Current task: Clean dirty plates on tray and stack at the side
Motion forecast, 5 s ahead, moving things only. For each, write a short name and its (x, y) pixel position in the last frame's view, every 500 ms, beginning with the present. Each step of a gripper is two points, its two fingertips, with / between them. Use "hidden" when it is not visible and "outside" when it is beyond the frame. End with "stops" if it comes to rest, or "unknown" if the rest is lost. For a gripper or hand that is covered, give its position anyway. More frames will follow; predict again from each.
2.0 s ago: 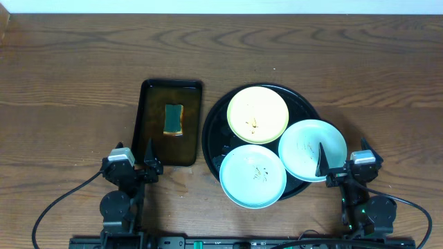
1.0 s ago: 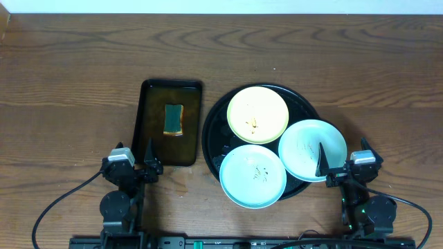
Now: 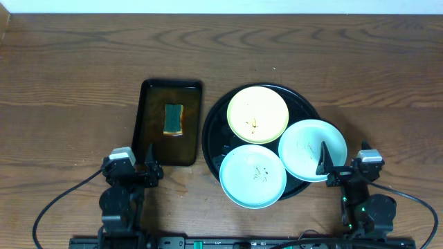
green and orange sponge: (173, 120) (173, 120) (173, 120) (173, 120) (173, 120) (174, 122) (174, 122) (173, 122) (172, 112) (170, 95) (170, 97)
light blue plate: (312, 150) (312, 150) (312, 150) (312, 150) (312, 150) (312, 150) (308, 152) (303, 150) (297, 144) stops
yellow plate: (258, 115) (258, 115) (258, 115) (258, 115) (258, 115) (258, 115) (257, 114) (252, 114) (245, 117) stops
light blue plate: (253, 176) (253, 176) (253, 176) (253, 176) (253, 176) (253, 176) (247, 175) (242, 175) (241, 178) stops
robot's left gripper: (123, 150)/(150, 145) (118, 137)/(147, 131) (119, 111)/(147, 104) (151, 106)/(175, 103) (167, 117)/(183, 116) (173, 118)/(174, 118) (168, 117)/(170, 116) (168, 117)/(170, 117) (167, 100)/(168, 100) (163, 91)/(165, 91) (163, 94)/(164, 93)
robot's right gripper: (323, 143)/(360, 142) (327, 137)/(364, 141) (324, 126)/(360, 130) (324, 126)/(360, 129) (324, 126)/(360, 129) (327, 131)/(363, 135) (330, 139)/(351, 143) (327, 145)/(333, 146) (328, 144)/(328, 144) stops

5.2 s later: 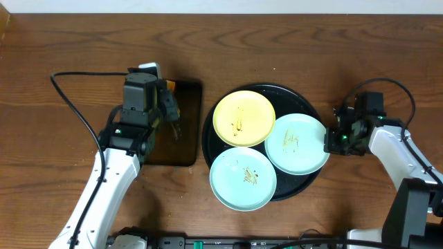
green and orange sponge: (170, 98) (173, 118) (231, 120) (282, 130) (300, 142) (288, 144) (286, 150) (252, 123) (209, 96) (180, 98) (180, 98)
light blue plate: (297, 144) (297, 145) (297, 145) (297, 145) (297, 145) (297, 147) (300, 142) (309, 129) (316, 118) (313, 107) (342, 98)
robot's left gripper: (163, 95)/(164, 95) (170, 114)/(171, 114) (213, 100)/(214, 100) (287, 129)/(288, 129) (303, 145)/(304, 145) (284, 128)/(285, 129) (289, 149)/(290, 150) (260, 117)/(261, 117) (197, 94)/(198, 94) (177, 91)/(179, 91) (177, 91)/(179, 91)
robot's right gripper: (328, 145)/(328, 145) (328, 146)/(328, 146) (328, 146)/(328, 146) (328, 147)/(328, 147) (328, 147)/(328, 147) (328, 147)/(328, 147) (330, 145)/(330, 145) (342, 131)/(342, 131) (354, 117)/(354, 117) (337, 105)/(337, 105) (384, 106)/(384, 106)

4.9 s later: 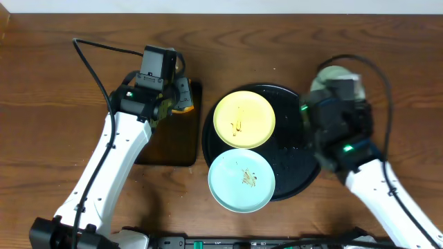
green and orange sponge: (180, 98) (180, 98) (180, 98) (204, 104) (224, 113) (234, 119) (243, 126) (222, 121) (193, 113) (165, 104) (162, 104)
light blue plate: (336, 94) (367, 115) (371, 125) (366, 126) stops
yellow plate: (244, 120) (244, 120) (244, 120) (244, 120) (245, 121) (245, 124) (246, 127) (259, 120) (276, 111) (293, 102) (289, 102)
light blue plate: (242, 181) (242, 181) (242, 181) (242, 181) (244, 186) (248, 194) (253, 202) (252, 204) (250, 204) stops
robot's left gripper: (177, 91)/(179, 91) (177, 92)/(179, 92) (177, 92)/(179, 92) (201, 95)/(202, 95) (240, 111)/(243, 112) (247, 124)/(249, 125) (243, 122)/(245, 122) (227, 123)/(228, 123) (206, 100)/(207, 100) (157, 96)/(159, 96) (153, 96)/(155, 96)
robot's right gripper: (368, 103)/(368, 103) (421, 131)/(421, 131) (393, 121)/(409, 131) (298, 107)/(315, 109) (271, 123)/(282, 124) (273, 126)/(273, 126) (273, 126)/(273, 126) (273, 126)/(273, 126) (284, 122)/(284, 122) (327, 94)/(327, 94) (314, 90)/(314, 90)

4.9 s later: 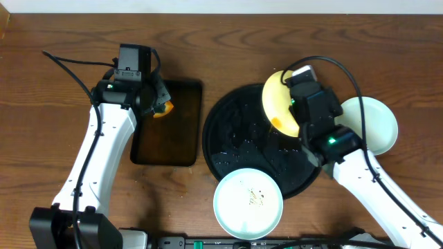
green and orange sponge: (162, 104) (162, 104) (162, 104) (162, 104) (162, 104) (162, 105) (162, 105) (162, 105) (162, 106) (185, 107) (227, 129)
yellow plate: (288, 104) (294, 93) (341, 98) (369, 111) (365, 125) stops
light blue plate: (248, 203) (248, 203) (248, 203) (248, 203) (248, 203) (248, 203) (249, 203) (247, 197) (244, 184) (249, 157) (252, 150)
robot's left gripper: (153, 96)/(154, 96) (153, 96)/(155, 96) (153, 97)/(155, 96) (153, 98)/(155, 97) (153, 98)/(155, 97) (153, 98)/(155, 98) (153, 99)/(155, 98) (153, 99)/(155, 98) (153, 99)/(155, 98) (179, 100)/(180, 100) (231, 125)/(232, 125)
robot's right gripper: (316, 90)/(316, 90) (321, 84)/(321, 84) (373, 96)/(373, 96) (403, 117)/(403, 117) (377, 107)/(389, 112) (281, 156)/(293, 154) (272, 179)/(284, 174) (276, 180)/(280, 179) (276, 178)/(276, 178) (281, 150)/(281, 150) (284, 151)/(284, 151)

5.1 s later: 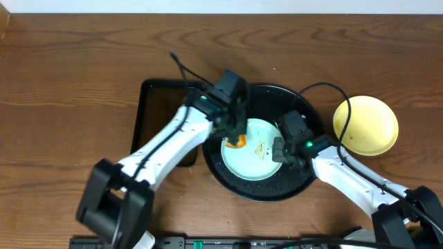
green and orange sponge: (236, 134) (265, 142) (267, 148) (259, 142) (251, 136) (232, 134) (210, 130) (188, 126) (175, 124) stops
robot's left gripper: (237, 129)/(239, 129) (266, 139)/(268, 139) (273, 145)/(274, 145) (269, 150)/(270, 150) (254, 131)/(255, 131) (229, 129)/(230, 129) (185, 109)/(186, 108) (170, 112)/(172, 112) (158, 122)/(160, 121) (170, 121)/(171, 121) (159, 113)/(182, 112)

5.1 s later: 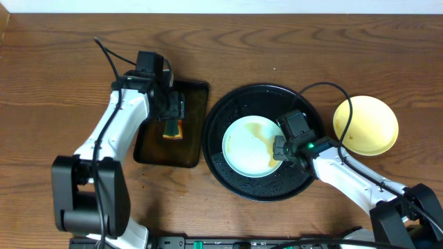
light blue plate: (253, 147) (264, 131) (274, 115) (291, 101) (330, 111) (366, 124) stops
robot's left gripper: (157, 113)/(181, 112) (155, 119)/(180, 115) (155, 119)/(180, 115) (155, 119)/(180, 115) (155, 119)/(180, 115) (155, 119)/(180, 115) (148, 124)/(174, 120) (139, 147)/(167, 143) (129, 157)/(159, 155) stops
robot's right gripper: (284, 145)/(284, 145) (294, 116)/(294, 116) (309, 88)/(309, 88) (314, 88)/(314, 88) (393, 105)/(393, 105) (392, 114)/(404, 118) (325, 130)/(344, 132) (322, 141)/(358, 145) (328, 146)/(366, 150) (328, 148)/(365, 152) (331, 139)/(371, 140)

